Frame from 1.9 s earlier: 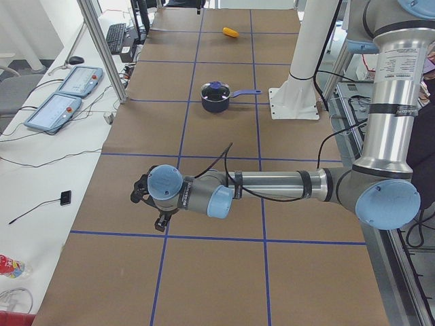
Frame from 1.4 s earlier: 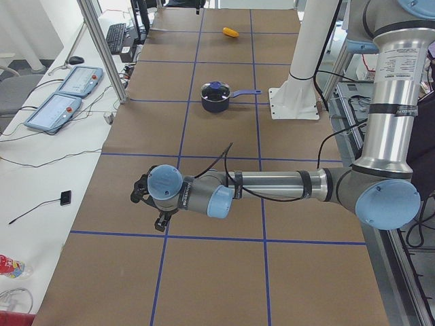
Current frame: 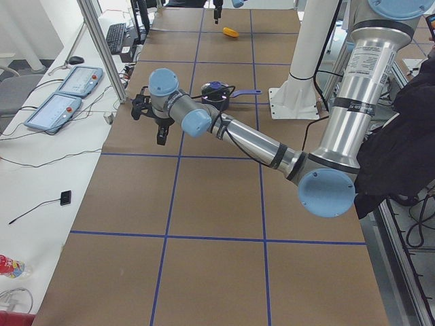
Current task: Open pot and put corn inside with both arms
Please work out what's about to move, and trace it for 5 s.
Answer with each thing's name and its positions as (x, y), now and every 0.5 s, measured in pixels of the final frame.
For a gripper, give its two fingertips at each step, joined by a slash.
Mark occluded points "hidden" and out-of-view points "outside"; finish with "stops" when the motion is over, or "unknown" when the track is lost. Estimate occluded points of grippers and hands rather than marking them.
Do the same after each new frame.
yellow corn cob: (230, 32) (230, 32) (230, 32) (231, 32) (232, 31) (233, 31) (233, 31) (233, 31) (232, 30) (225, 28) (213, 23)
robot's left gripper: (162, 145)/(167, 125) (174, 119)/(176, 101) (185, 100)/(185, 85) (190, 94)/(190, 79) (192, 91)/(192, 77) (192, 92)/(192, 77) (191, 91)/(191, 77) (191, 92)/(191, 77) (192, 92)/(192, 78) (197, 89)/(197, 76) (205, 86)/(205, 74)
robot's right gripper: (217, 25)/(220, 20) (221, 27)/(224, 22) (223, 31)/(226, 26) (224, 35)/(227, 30) (225, 36)/(228, 30) (228, 35)/(230, 30) (231, 35)/(233, 30) (232, 35)/(233, 32) (231, 35)/(231, 33) (223, 33)/(224, 31) (210, 28)/(212, 27)

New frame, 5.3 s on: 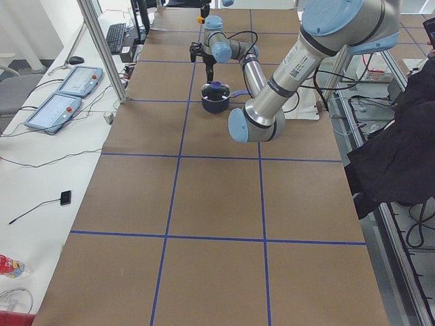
glass pot lid with blue knob: (215, 90) (215, 90) (215, 90) (215, 90) (215, 88) (214, 86) (211, 93) (206, 107) (205, 129) (205, 150) (205, 169)
yellow corn cob: (206, 20) (205, 20) (203, 20) (203, 20) (201, 19) (198, 19) (195, 22) (192, 28) (197, 40) (203, 51) (209, 62)
robot's left gripper: (208, 85)/(207, 73) (212, 90)/(211, 79) (214, 93)/(214, 82) (215, 92)/(214, 84) (214, 92)/(214, 85) (214, 88)/(214, 81) (209, 90)/(210, 82) (204, 105)/(206, 97) (203, 127)/(206, 119) (201, 153)/(205, 144) (202, 173)/(206, 163)
robot's right gripper: (206, 26)/(207, 25) (203, 25)/(204, 23) (202, 24)/(204, 23) (201, 25)/(203, 23) (201, 24)/(203, 23) (198, 23)/(200, 22) (191, 23)/(193, 21) (189, 32)/(192, 31) (191, 42)/(194, 41) (198, 56)/(200, 54) (207, 69)/(209, 67)

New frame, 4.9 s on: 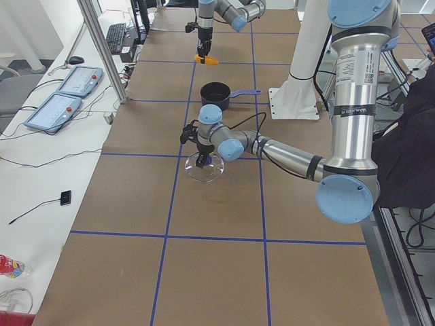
glass pot lid with blue knob: (205, 166) (205, 176) (205, 184) stops
yellow corn cob: (207, 60) (215, 69) (222, 77) (222, 78) (223, 78) (223, 80) (222, 82) (221, 84) (216, 84) (214, 89) (215, 96)
robot's left gripper: (201, 168)/(206, 159) (202, 181)/(207, 170) (202, 185)/(207, 175) (201, 186)/(206, 176) (201, 186)/(206, 176) (201, 185)/(206, 175) (200, 186)/(208, 170) (200, 186)/(208, 170) stops
robot's right gripper: (204, 66)/(207, 63) (214, 78)/(216, 75) (219, 83)/(221, 80) (219, 83)/(221, 80) (220, 84)/(222, 81) (221, 86)/(223, 82) (221, 87)/(223, 84) (219, 90)/(221, 87) (212, 89)/(214, 85) (211, 91)/(213, 87) (213, 94)/(216, 87)

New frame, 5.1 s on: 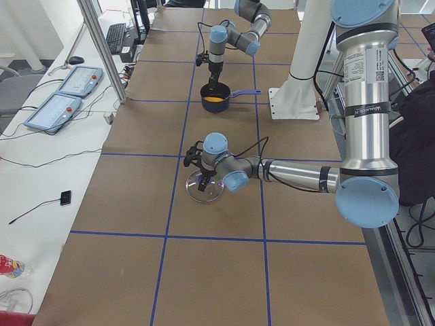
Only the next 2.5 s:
robot's left gripper: (202, 189)/(210, 173) (197, 189)/(204, 172) (187, 201)/(196, 182) (179, 219)/(189, 197) (177, 226)/(186, 202) (178, 231)/(186, 207)
robot's right gripper: (213, 94)/(216, 86) (198, 81)/(202, 72) (181, 45)/(183, 38) (186, 19)/(188, 15) (194, 9)/(196, 4) (200, 8)/(202, 3)

